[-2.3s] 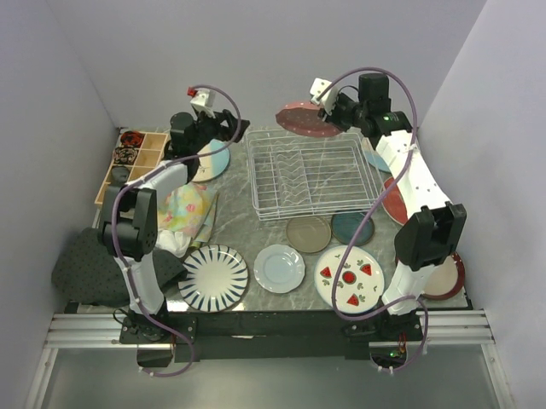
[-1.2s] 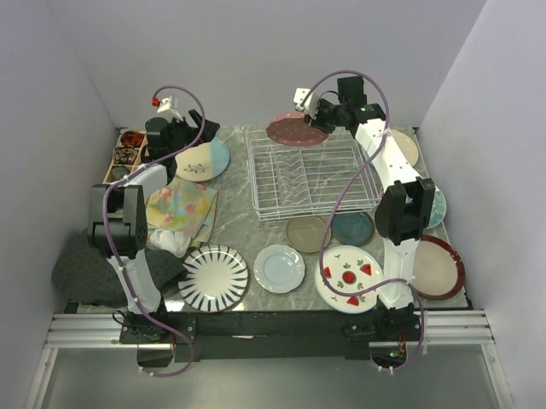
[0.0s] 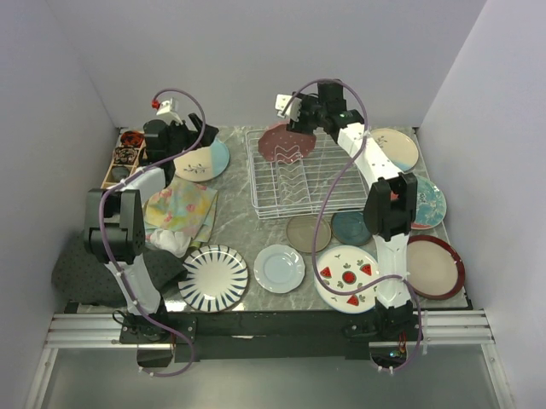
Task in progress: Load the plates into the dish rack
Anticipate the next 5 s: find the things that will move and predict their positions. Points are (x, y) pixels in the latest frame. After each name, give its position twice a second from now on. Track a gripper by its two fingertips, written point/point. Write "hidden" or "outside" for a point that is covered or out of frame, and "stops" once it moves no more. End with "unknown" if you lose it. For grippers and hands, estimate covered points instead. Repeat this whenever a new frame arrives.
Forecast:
robot's left gripper: (197, 133)/(217, 129) (193, 136)/(214, 131) (218, 163)/(242, 168) (226, 222)/(246, 226) (244, 254)/(265, 257) (254, 250)/(270, 254) (267, 258)/(268, 258) (265, 250)/(265, 250) (265, 252)/(266, 252) stops
robot's right gripper: (293, 125)/(297, 106) (291, 131)/(304, 104) (302, 237)/(305, 215) (300, 271)/(306, 250) (305, 267)/(311, 245) (306, 267)/(311, 245) (306, 268)/(311, 245) (305, 267)/(311, 244) (296, 260)/(303, 237) (286, 254)/(287, 234) (286, 255)/(286, 255)

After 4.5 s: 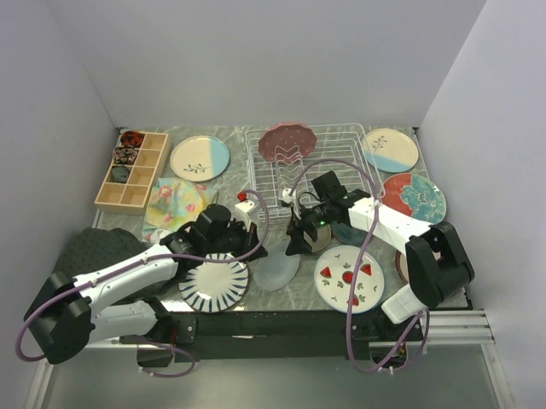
small pale blue plate: (276, 266) (279, 264) (282, 263) (289, 261) (293, 260) (280, 229) (252, 146) (251, 114) (264, 113) (272, 117) (279, 128)
robot's left gripper: (267, 253)/(267, 253) (268, 254)/(268, 254) (266, 243)/(279, 258) (272, 247)/(280, 258) (280, 253)/(280, 254) (264, 236)/(265, 237) (234, 144)/(234, 144) (237, 92)/(237, 92) (252, 110)/(252, 110) (259, 113)/(259, 113) (265, 126)/(266, 126)
robot's right gripper: (285, 254)/(286, 235) (287, 256)/(287, 256) (291, 249)/(291, 249) (301, 246)/(301, 246) (306, 246)/(306, 246) (320, 236)/(321, 207) (333, 217)/(350, 189) (334, 217)/(351, 195) (340, 217)/(357, 198) stops

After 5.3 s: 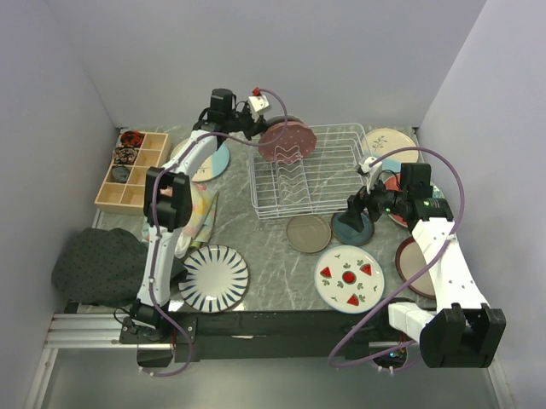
robot's left gripper: (270, 127)/(270, 127) (271, 131)/(272, 132) (271, 123)/(274, 129) (262, 114)/(270, 124) (245, 87)/(256, 98) (247, 113)/(251, 117) (256, 127)/(258, 130) (258, 129)/(260, 132) (264, 126)/(266, 130) (267, 125)/(269, 130) (269, 118)/(273, 124)

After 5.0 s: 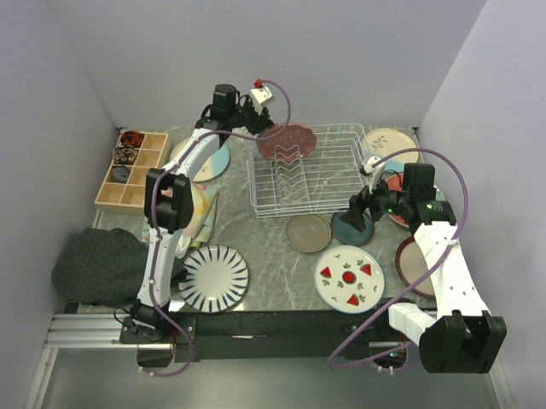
robot's left gripper: (269, 118)/(273, 123) (257, 113)/(263, 122) (249, 122)/(255, 133) (255, 128)/(260, 138) (262, 130)/(264, 134) (268, 130)/(269, 132) (272, 124)/(273, 127) (262, 100)/(270, 109) (231, 82)/(252, 98) (208, 147)/(230, 161) (208, 210)/(229, 214)
robot's right gripper: (340, 216)/(357, 196) (341, 216)/(357, 196) (341, 216)/(359, 196) (342, 216)/(359, 196) (342, 215)/(359, 196) (342, 215)/(360, 196) (343, 215)/(360, 196) (342, 215)/(360, 196) (342, 215)/(360, 196) (328, 235)/(339, 212) (304, 257)/(308, 229)

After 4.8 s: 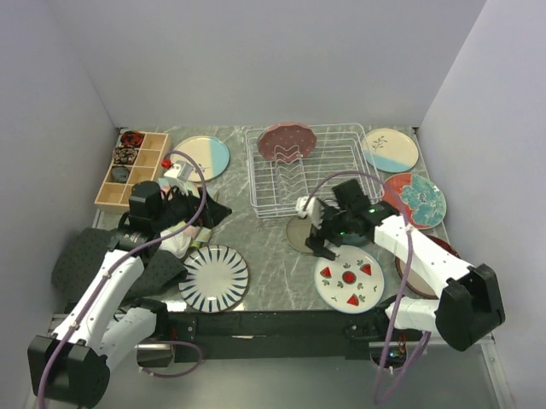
small grey-brown plate: (308, 233) (308, 233) (305, 234) (300, 237) (287, 244) (279, 248) (275, 249) (272, 227) (267, 175) (267, 146) (282, 141)
robot's left gripper: (210, 203)/(230, 209) (205, 212)/(227, 214) (205, 213)/(227, 214) (215, 217)/(233, 212) (235, 250)/(248, 233) (248, 265)/(264, 245) (265, 252)/(267, 250) (257, 224)/(260, 224) (268, 158)/(270, 161) (268, 131)/(269, 135) (278, 134)/(279, 138)
robot's right gripper: (313, 254)/(319, 227) (297, 254)/(302, 227) (297, 255)/(298, 244) (292, 255)/(292, 255) (281, 268)/(281, 268) (282, 268)/(282, 268) (282, 270)/(282, 270) (311, 247)/(315, 213) (326, 226)/(342, 198) (329, 224)/(346, 199) (331, 225)/(348, 200)

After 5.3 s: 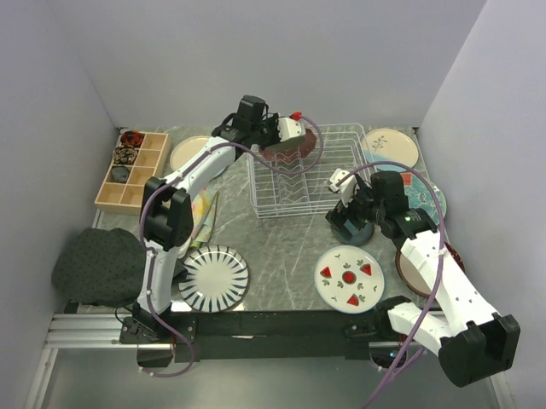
small grey-brown plate: (285, 141) (287, 146) (288, 151) stops
white watermelon-pattern plate: (349, 279) (349, 279) (349, 279) (349, 279) (349, 279) (349, 279) (349, 279) (349, 279) (349, 279) (346, 284) (339, 295)
robot's left gripper: (281, 133)/(282, 137) (285, 142)/(286, 145) (287, 145)/(288, 150) (291, 131)/(294, 142) (287, 108)/(296, 129) (266, 109)/(286, 137) (245, 142)/(268, 161) (227, 201)/(249, 216) (225, 201)/(248, 216) (224, 204)/(247, 218) (227, 210)/(249, 221)
robot's right gripper: (331, 225)/(348, 200) (332, 225)/(348, 200) (332, 226)/(348, 202) (332, 226)/(348, 202) (332, 227)/(349, 202) (331, 228)/(347, 203) (328, 254)/(332, 226) (332, 269)/(324, 242) (325, 274)/(314, 254) (320, 270)/(315, 263) (315, 268)/(315, 268)

